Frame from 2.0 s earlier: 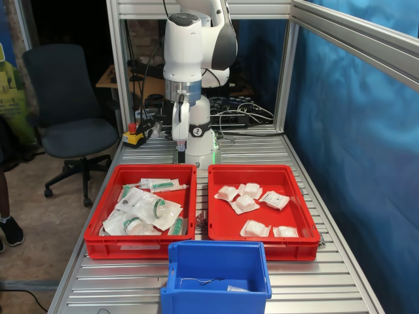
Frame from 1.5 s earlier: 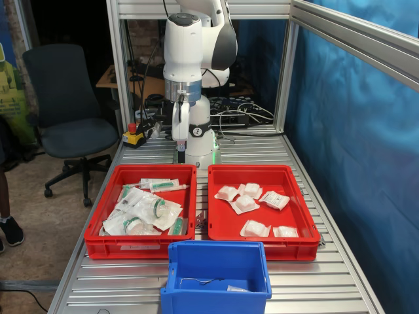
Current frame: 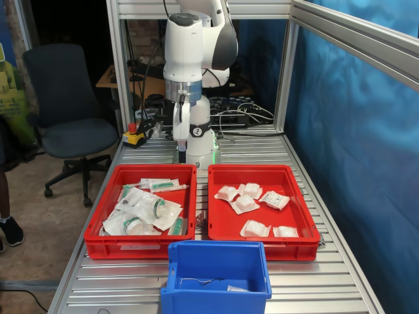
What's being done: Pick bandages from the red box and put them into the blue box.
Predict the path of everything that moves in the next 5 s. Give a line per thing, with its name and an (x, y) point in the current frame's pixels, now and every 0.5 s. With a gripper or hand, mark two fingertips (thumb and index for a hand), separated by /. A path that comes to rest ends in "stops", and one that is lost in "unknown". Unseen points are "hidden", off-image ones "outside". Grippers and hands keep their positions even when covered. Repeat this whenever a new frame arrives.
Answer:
gripper: (182, 164)/(183, 152) (195, 169)/(195, 158) (207, 178)/(207, 166) (216, 195)/(216, 182) (225, 211)/(224, 197) (235, 222)/(233, 207) (243, 226)/(241, 211) (249, 229)/(246, 214) (254, 232)/(251, 217) (255, 237)/(251, 222) (255, 240)/(252, 225)

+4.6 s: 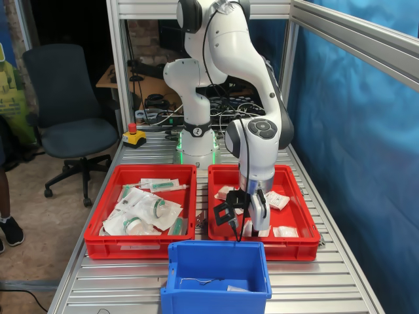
white bandage packet: (256, 229) (257, 229) (256, 229) (255, 229) (255, 229) (255, 229) (255, 229) (255, 230) (254, 230) (252, 229) (240, 222)
gripper: (255, 238)/(251, 223) (256, 240)/(253, 225) (260, 240)/(257, 225) (263, 239)/(259, 224) (263, 240)/(259, 225) (258, 240)/(255, 226) (256, 240)/(253, 227) (254, 238)/(252, 229) (253, 235)/(251, 230) (251, 235)/(249, 229) (237, 226)/(237, 220)

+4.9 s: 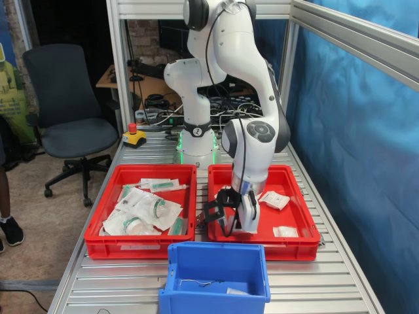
white bandage packet: (242, 225) (236, 209) (221, 202) (216, 209) (211, 215) (213, 220) (214, 225) (214, 228) (206, 276) (204, 287) (204, 287)
gripper: (239, 229)/(238, 223) (231, 213)/(231, 207) (217, 205)/(217, 200) (211, 212)/(212, 206) (205, 218)/(206, 212) (206, 223)/(207, 216) (208, 228)/(209, 221) (208, 229)/(209, 221) (208, 232)/(209, 218) (207, 235)/(209, 216) (207, 234)/(209, 213)
human hand: outside outside outside outside outside outside outside outside outside (41, 82)/(44, 90) (82, 79)/(86, 85)

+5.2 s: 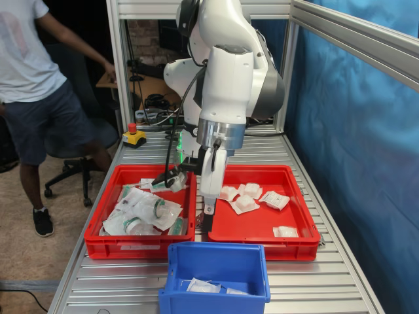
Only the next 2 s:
gripper: (207, 232)/(209, 211) (208, 210)/(209, 191) (208, 187)/(209, 171) (207, 167)/(207, 153) (197, 157)/(198, 145)
human hand: (109, 77)/(114, 82) (131, 87)/(137, 92) (153, 98)/(159, 102) (170, 106)/(177, 110) (170, 104)/(177, 109)

